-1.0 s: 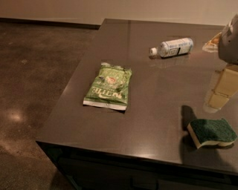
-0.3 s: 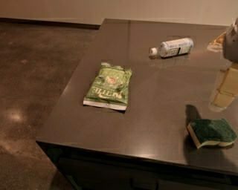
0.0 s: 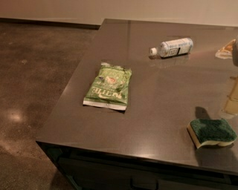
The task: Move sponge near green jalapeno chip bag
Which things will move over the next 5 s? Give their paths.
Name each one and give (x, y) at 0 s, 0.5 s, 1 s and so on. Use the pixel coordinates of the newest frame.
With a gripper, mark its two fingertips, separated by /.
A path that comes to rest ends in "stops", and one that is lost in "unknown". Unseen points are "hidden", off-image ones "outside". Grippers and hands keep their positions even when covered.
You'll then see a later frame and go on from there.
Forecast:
green and yellow sponge: (212, 133) (212, 133) (212, 133) (212, 133) (212, 133) (211, 132) (203, 127) (189, 118) (169, 106) (159, 96) (154, 88)
robot gripper: (217, 55)/(226, 116) (219, 73)/(232, 136) (217, 84)/(233, 147) (213, 92)/(230, 154) (209, 99)/(228, 161) (210, 110)/(221, 146) (204, 111)/(211, 136) (190, 104)/(197, 127) (171, 95)/(176, 115) (161, 84)/(164, 104) (156, 77)/(159, 96)

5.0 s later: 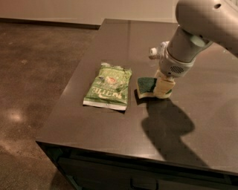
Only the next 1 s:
robot gripper: (156, 77)/(159, 96) (156, 71)/(159, 93) (157, 63)/(158, 96)

